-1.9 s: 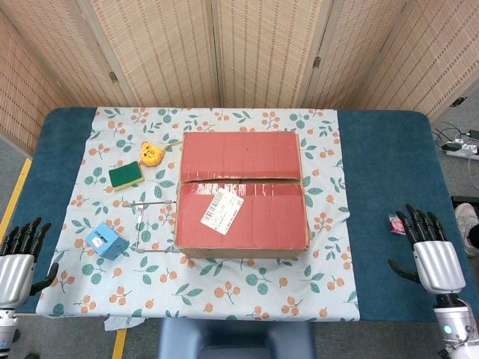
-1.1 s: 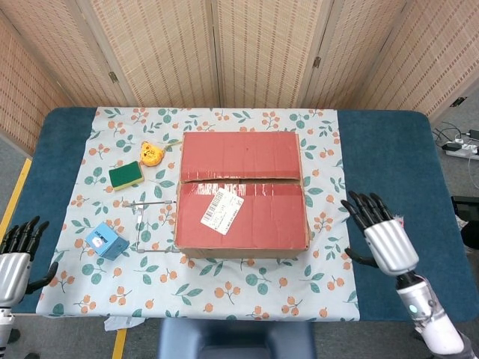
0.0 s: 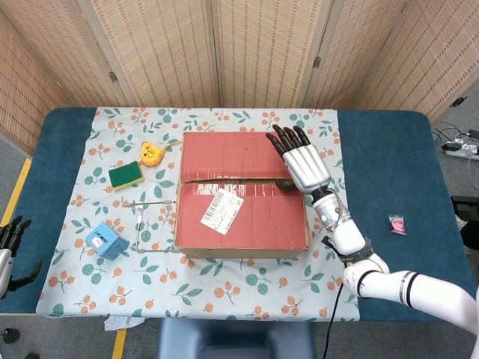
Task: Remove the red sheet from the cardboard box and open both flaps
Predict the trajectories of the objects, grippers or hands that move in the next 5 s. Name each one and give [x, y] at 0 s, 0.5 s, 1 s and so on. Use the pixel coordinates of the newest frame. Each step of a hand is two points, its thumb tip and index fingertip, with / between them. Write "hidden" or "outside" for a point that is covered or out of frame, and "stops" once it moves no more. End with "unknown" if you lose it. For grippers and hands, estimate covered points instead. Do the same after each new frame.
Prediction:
left robot hand: [40, 261]/[30, 221] [39, 262]/[28, 222] [38, 260]/[27, 221] [37, 257]/[26, 219] [38, 254]/[28, 220] [44, 255]/[38, 223] [47, 254]/[43, 225] [46, 254]/[42, 225] [46, 254]/[42, 225] [48, 254]/[43, 226] [52, 254]/[47, 225]
right robot hand: [278, 182]/[268, 135] [276, 180]/[264, 129] [283, 139]/[282, 86] [301, 106]/[309, 53] [317, 118]/[325, 67] [308, 167]/[308, 118] [314, 192]/[306, 153] [313, 195]/[299, 157] [309, 197]/[292, 161] [307, 207]/[288, 169] [312, 225]/[286, 180]

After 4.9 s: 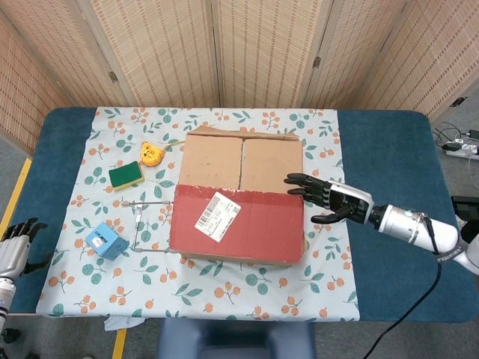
right robot hand: [312, 219]/[288, 176] [311, 248]/[277, 194] [287, 314]/[242, 251] [290, 304]/[255, 242] [328, 257]/[308, 200] [348, 216]/[339, 170] [296, 211]/[290, 187] [254, 219]/[248, 201] [233, 217]/[228, 200] [236, 214]/[232, 199] [265, 207]/[260, 192]

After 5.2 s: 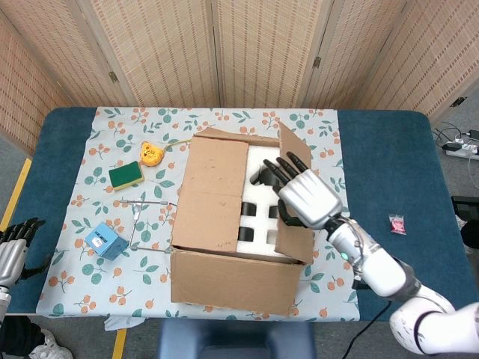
left robot hand: [50, 257]/[45, 221] [51, 257]/[46, 221] [51, 256]/[45, 221] [84, 244]/[87, 206] [146, 230]/[166, 200] [194, 229]/[221, 209] [227, 221]/[250, 205] [239, 220]/[260, 207] [236, 218]/[254, 207] [233, 221]/[251, 212] [229, 212]/[248, 199]
right robot hand: [281, 203]/[275, 188] [362, 241]/[351, 215] [409, 255]/[397, 228] [434, 246]/[429, 219] [457, 248]/[451, 221] [476, 254]/[474, 224] outside outside outside outside outside

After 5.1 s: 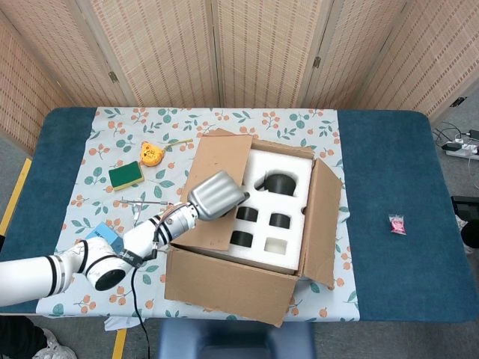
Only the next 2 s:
left robot hand: [228, 209]/[248, 196] [202, 187]/[222, 171] [175, 169]/[193, 148] [143, 162]/[159, 139] [114, 163]/[129, 135]

